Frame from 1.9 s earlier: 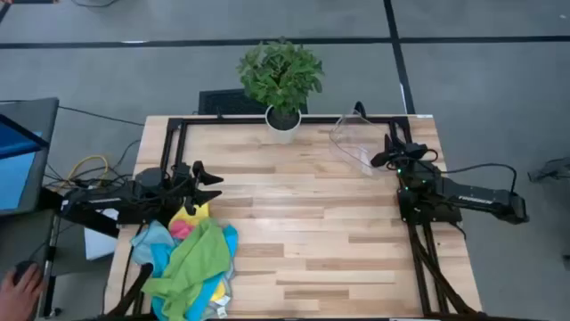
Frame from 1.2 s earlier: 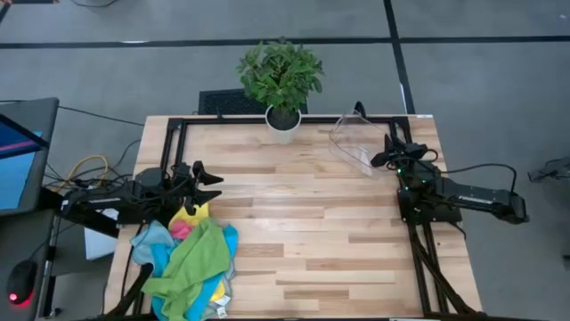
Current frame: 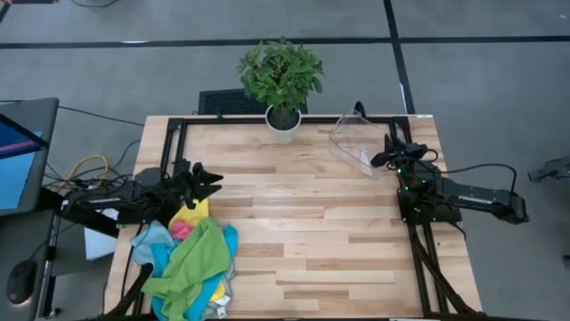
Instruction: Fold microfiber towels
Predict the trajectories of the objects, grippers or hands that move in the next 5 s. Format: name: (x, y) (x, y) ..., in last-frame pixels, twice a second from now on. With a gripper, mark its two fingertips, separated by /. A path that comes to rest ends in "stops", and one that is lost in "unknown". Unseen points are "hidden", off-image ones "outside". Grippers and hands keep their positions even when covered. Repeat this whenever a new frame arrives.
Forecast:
green microfiber towel: (190, 267) (190, 267) (190, 267) (190, 267) (190, 267) (190, 267) (189, 267) (189, 267) (196, 260) (209, 248) (216, 240)
robot's left gripper: (224, 178)/(223, 186) (217, 160)/(217, 159) (211, 162)/(202, 162) (206, 214)/(209, 217) (192, 260)/(197, 273) (181, 279)/(189, 293) (177, 277)/(183, 286) (190, 281)/(191, 281) (217, 238)/(217, 238) (233, 211)/(233, 211) (235, 202)/(235, 202)
robot's right gripper: (385, 135)/(391, 134) (385, 135)/(391, 134) (378, 135)/(382, 134) (372, 139)/(376, 137) (372, 140)/(375, 138) (371, 140)/(375, 138) (371, 141)/(375, 139) (369, 143)/(371, 140) (346, 156)/(350, 149) (310, 175)/(313, 162) (273, 203)/(272, 190)

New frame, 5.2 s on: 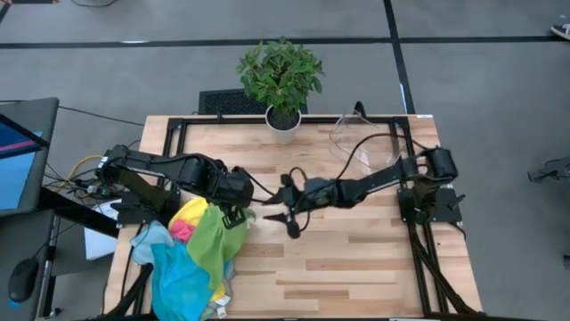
green microfiber towel: (217, 239) (218, 238) (220, 237) (224, 234) (239, 224) (263, 213) (274, 212) stops
robot's left gripper: (235, 199)/(235, 199) (236, 198)/(236, 198) (237, 198)/(237, 198) (241, 198)/(241, 198) (241, 197)/(241, 197) (249, 185)/(249, 194) (282, 196)/(283, 207) (295, 216)/(295, 226) stops
robot's right gripper: (263, 218)/(262, 204) (256, 220)/(256, 207) (255, 217)/(256, 205) (256, 206)/(257, 203) (275, 179)/(276, 179) (305, 187)/(306, 187) (314, 181)/(314, 181) (325, 183)/(325, 182) stops

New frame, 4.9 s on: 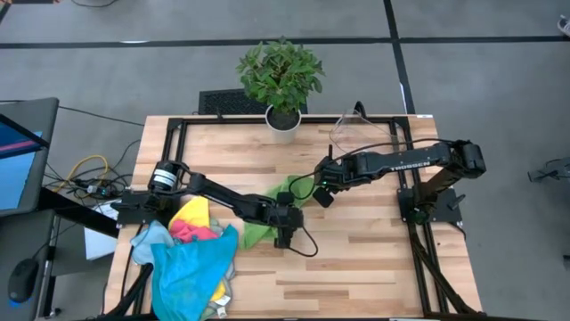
green microfiber towel: (275, 211) (275, 211) (277, 207) (284, 189) (290, 175) (296, 165) (302, 155) (305, 156) (305, 164) (305, 172) (301, 168)
robot's left gripper: (297, 218)/(296, 229) (297, 219)/(296, 228) (286, 218)/(286, 218) (267, 183)/(267, 183) (256, 149)/(256, 149) (252, 142)/(252, 142) (252, 136)/(252, 136) (255, 149)/(255, 149) (254, 203)/(254, 203) (248, 177)/(248, 177) (250, 146)/(250, 146)
robot's right gripper: (328, 183)/(329, 183) (328, 183)/(329, 183) (334, 185)/(334, 185) (348, 174)/(348, 174) (358, 152)/(358, 152) (361, 140)/(361, 139) (365, 139)/(366, 138) (360, 148)/(360, 147) (360, 205)/(360, 204) (357, 177)/(357, 176) (357, 158)/(358, 158)

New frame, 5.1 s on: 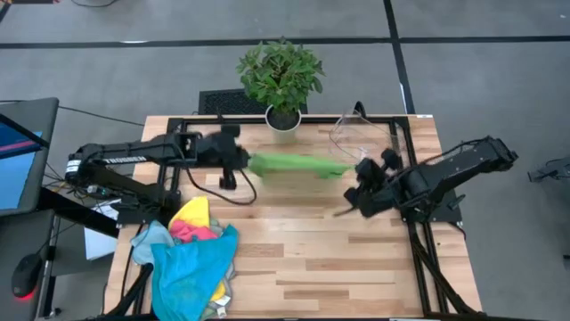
green microfiber towel: (299, 166) (301, 207) (302, 221) (303, 225) (303, 225) (303, 225) (303, 225) (303, 222) (304, 208) (304, 194) (305, 182)
robot's left gripper: (250, 159)/(250, 159) (253, 214)/(253, 214) (249, 241)/(246, 249) (260, 246)/(256, 259) (283, 265)/(279, 279) (288, 263)/(284, 276) (289, 256)/(285, 269) (288, 258)/(287, 263) (288, 251)/(288, 251) (263, 198)/(263, 198) (256, 173)/(256, 173)
robot's right gripper: (354, 168)/(354, 167) (352, 212)/(352, 212) (351, 228)/(352, 227) (351, 228)/(351, 228) (348, 230)/(349, 230) (348, 233)/(349, 232) (347, 234)/(348, 233) (347, 235)/(347, 234) (347, 233)/(347, 233) (362, 194)/(362, 194) (366, 163)/(366, 162)

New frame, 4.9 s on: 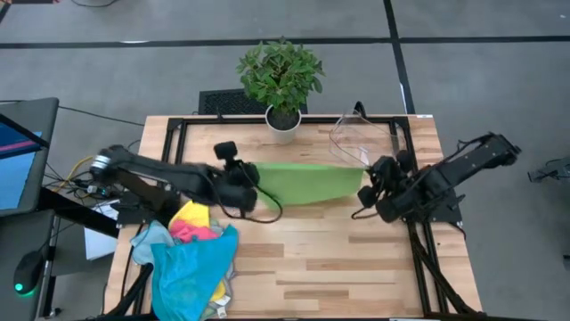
green microfiber towel: (305, 183) (303, 168) (300, 157) (301, 187) (301, 218) stops
robot's left gripper: (251, 164)/(251, 164) (252, 155)/(252, 155) (245, 133)/(245, 133) (248, 201)/(248, 201) (243, 234)/(243, 234) (246, 210)/(246, 210) (246, 205)/(246, 208) (246, 196)/(248, 206) (253, 215)/(253, 226) (255, 216)/(257, 227) (243, 220)/(248, 229)
robot's right gripper: (365, 168)/(365, 168) (362, 147)/(362, 147) (356, 140)/(356, 140) (351, 201)/(351, 200) (355, 236)/(356, 235) (353, 214)/(354, 213) (350, 208)/(352, 207) (350, 205)/(356, 198) (341, 229)/(347, 217) (352, 236)/(358, 225) (352, 237)/(359, 229)

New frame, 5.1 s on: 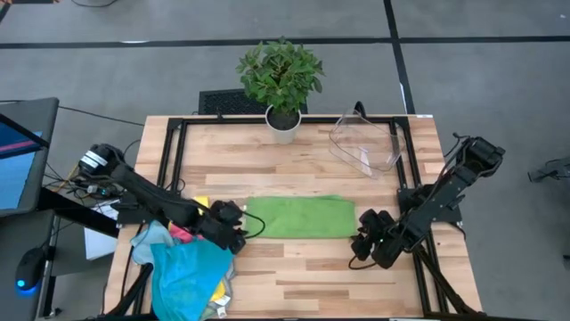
robot's left gripper: (242, 224)/(248, 232) (243, 224)/(249, 232) (244, 223)/(248, 228) (246, 231)/(248, 234) (254, 233)/(254, 233) (246, 229)/(246, 229) (246, 227)/(246, 227) (245, 226)/(245, 226) (245, 225)/(245, 225) (251, 224)/(251, 224) (247, 212)/(247, 212)
robot's right gripper: (351, 238)/(359, 230) (350, 239)/(357, 231) (348, 235)/(354, 229) (349, 236)/(352, 232) (345, 233)/(345, 233) (345, 220)/(347, 216) (350, 235)/(356, 226) (349, 241)/(354, 232) (347, 237)/(348, 235) (343, 225)/(343, 225) (340, 210)/(340, 208)

